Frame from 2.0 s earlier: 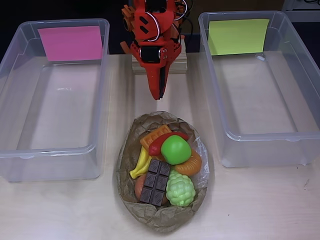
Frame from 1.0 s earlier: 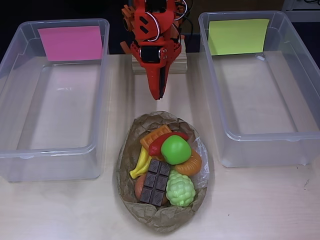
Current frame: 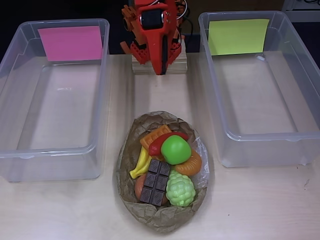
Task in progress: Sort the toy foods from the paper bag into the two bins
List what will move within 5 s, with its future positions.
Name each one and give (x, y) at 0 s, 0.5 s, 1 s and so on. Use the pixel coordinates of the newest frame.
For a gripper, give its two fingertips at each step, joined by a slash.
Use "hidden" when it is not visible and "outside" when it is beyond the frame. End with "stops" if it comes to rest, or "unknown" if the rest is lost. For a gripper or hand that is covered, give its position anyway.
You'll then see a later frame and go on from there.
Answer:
green toy apple: (176, 149) (176, 149) (176, 149) (176, 149) (176, 149) (176, 149) (176, 149) (179, 149) (183, 146) (160, 120) (91, 76)
gripper: (162, 77)/(161, 78) (179, 94)/(179, 94) (207, 121)/(207, 121) (194, 125)/(180, 131) (213, 131)/(189, 144) (207, 137)/(183, 156) (188, 139)/(157, 159) (191, 141)/(170, 155) (190, 142)/(177, 151) (176, 120)/(161, 127) (93, 75)/(73, 72)

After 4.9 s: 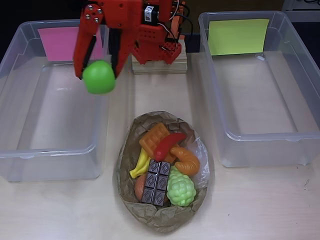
green toy apple: (99, 77) (58, 74) (61, 101) (55, 103) (55, 102) (54, 101) (53, 106) (53, 103) (53, 106) stops
red toy chili pepper: (167, 145) (167, 145) (167, 145) (167, 145) (167, 145) (167, 145) (167, 145) (167, 145) (169, 146) (170, 148) (169, 130)
toy croissant: (186, 160) (186, 160) (186, 160) (186, 160) (186, 160) (186, 160) (186, 160) (186, 160) (186, 160) (185, 160) (181, 156)
gripper: (112, 81)/(92, 80) (68, 77)/(55, 72) (70, 103)/(57, 98) (73, 101)/(48, 93) (59, 77)/(28, 70) (103, 78)/(78, 77) (175, 113)/(154, 116) (183, 133)/(162, 133) (183, 147)/(163, 147) (176, 154)/(167, 155) (172, 137)/(168, 137)

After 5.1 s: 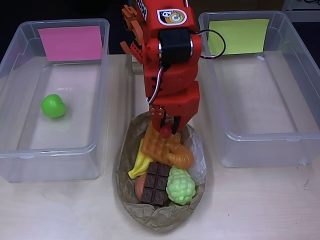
red toy chili pepper: (169, 126) (158, 84) (108, 55) (69, 53) (74, 74) (78, 83) stops
orange toy waffle: (161, 143) (163, 144) (163, 145) (163, 145) (163, 145) (163, 145) (163, 145) (163, 145) (163, 145) (163, 145) (165, 148)
toy croissant: (180, 155) (184, 159) (185, 160) (185, 160) (185, 160) (185, 160) (185, 160) (185, 160) (185, 160) (185, 160) (187, 156)
brown toy chocolate bar: (156, 184) (159, 184) (159, 184) (159, 184) (159, 184) (159, 184) (159, 184) (159, 184) (159, 184) (159, 184) (162, 183)
gripper: (172, 129)/(168, 129) (166, 88)/(162, 88) (106, 51)/(102, 50) (70, 56)/(67, 55) (78, 79)/(73, 77) (82, 90)/(70, 85) (45, 69)/(25, 60) (76, 64)/(51, 57) (157, 109)/(138, 114) (161, 129)/(145, 129) (164, 138)/(149, 138)

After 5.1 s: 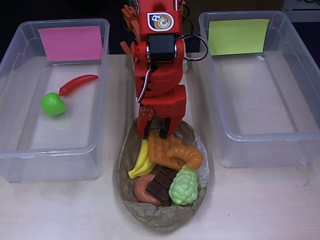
orange toy waffle: (166, 149) (171, 149) (171, 140) (161, 109) (208, 64) (253, 49) (259, 64) (256, 86) (251, 87) stops
toy croissant: (187, 155) (191, 157) (195, 157) (186, 156) (177, 155) stops
gripper: (165, 137)/(151, 137) (168, 136)/(165, 136) (164, 125)/(162, 125) (145, 91)/(143, 91) (188, 40)/(186, 40) (247, 28)/(246, 29) (247, 58)/(246, 58) (248, 74)/(244, 73) (244, 62)/(232, 60) (249, 57)/(245, 57) (193, 111)/(188, 114)

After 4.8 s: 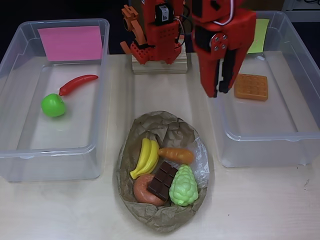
toy croissant: (177, 155) (177, 155) (177, 155) (179, 160) (173, 143) (169, 105) (217, 49) (249, 64) (248, 83) (238, 93) (229, 93)
brown toy chocolate bar: (162, 181) (162, 181) (162, 181) (161, 181) (158, 178) stops
gripper: (224, 92)/(220, 93) (167, 132)/(155, 142) (176, 140)/(165, 153) (182, 154)/(171, 169) (179, 150)/(174, 155) (169, 101)/(163, 103) (222, 50)/(216, 50) (258, 68)/(253, 68) (259, 97)/(250, 97) (255, 92)/(236, 91) (261, 62)/(238, 61)

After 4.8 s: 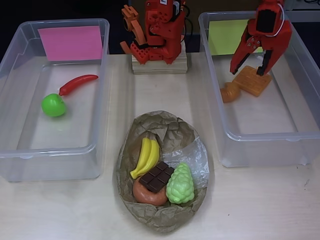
brown toy chocolate bar: (157, 177) (157, 177) (157, 177) (157, 177) (157, 177) (157, 177) (162, 177) (168, 161) (177, 140) (211, 91) (246, 41)
gripper: (260, 78)/(238, 77) (255, 67)/(229, 69) (173, 113)/(149, 115) (166, 154)/(143, 166) (161, 169)/(145, 185) (159, 173)/(143, 187) (161, 174)/(153, 181) (162, 155)/(161, 156) (169, 129)/(168, 129) (186, 59)/(185, 60) (236, 31)/(235, 32)

